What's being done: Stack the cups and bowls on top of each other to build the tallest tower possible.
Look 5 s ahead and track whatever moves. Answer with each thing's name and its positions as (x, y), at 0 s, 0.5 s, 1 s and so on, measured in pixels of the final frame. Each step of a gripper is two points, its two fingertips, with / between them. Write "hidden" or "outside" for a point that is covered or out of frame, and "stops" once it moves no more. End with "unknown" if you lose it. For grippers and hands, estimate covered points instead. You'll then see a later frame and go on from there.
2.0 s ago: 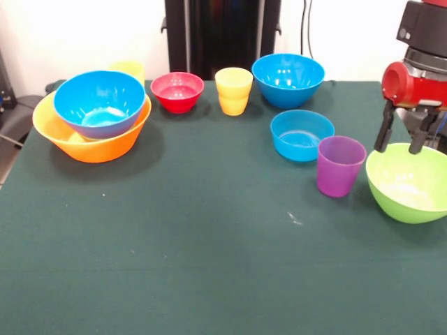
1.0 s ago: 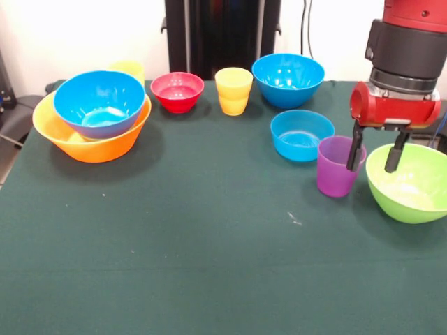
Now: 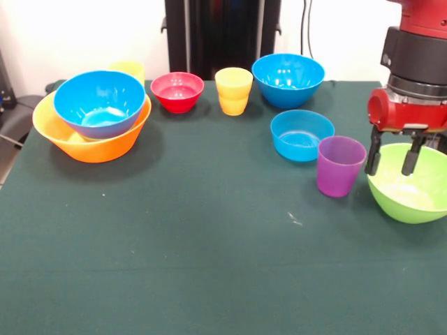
robot gripper: (369, 174)/(406, 174) (379, 175)/(414, 175) (376, 177)/(411, 177) (371, 182)/(406, 181) (365, 184)/(398, 183) (360, 186)/(391, 185) (358, 195)/(389, 193) (359, 199)/(390, 196) (356, 200)/(389, 196) (358, 201)/(390, 197) (360, 203)/(392, 199)

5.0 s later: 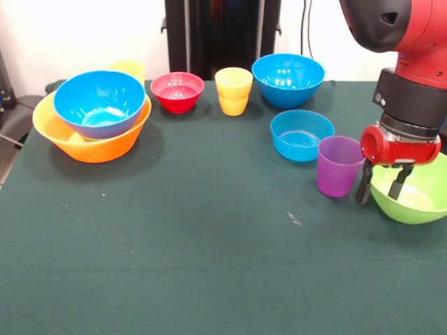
green bowl: (413, 184) (412, 184) (409, 184) (409, 184) (411, 189) (415, 198) (416, 199) (426, 202) (446, 212) hidden hidden
robot gripper: (360, 203)/(392, 199) (360, 203)/(390, 198) (361, 206)/(392, 200) (360, 207)/(391, 201) (363, 206)/(388, 201) (368, 206)/(382, 202) (370, 205)/(383, 202) (381, 203)/(395, 200) (424, 202)/(438, 198) outside outside

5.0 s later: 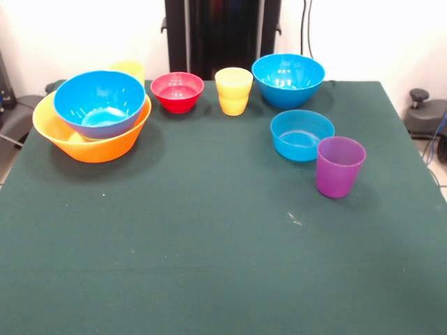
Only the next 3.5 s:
green bowl: hidden hidden (423, 211) (413, 196) (415, 182) (407, 165) (369, 153) (356, 149)
robot gripper: outside outside (370, 181)/(388, 183) (361, 168)/(379, 170) (362, 157)/(379, 158) (352, 142)/(369, 142) (314, 130)/(330, 130) (305, 128)/(319, 128)

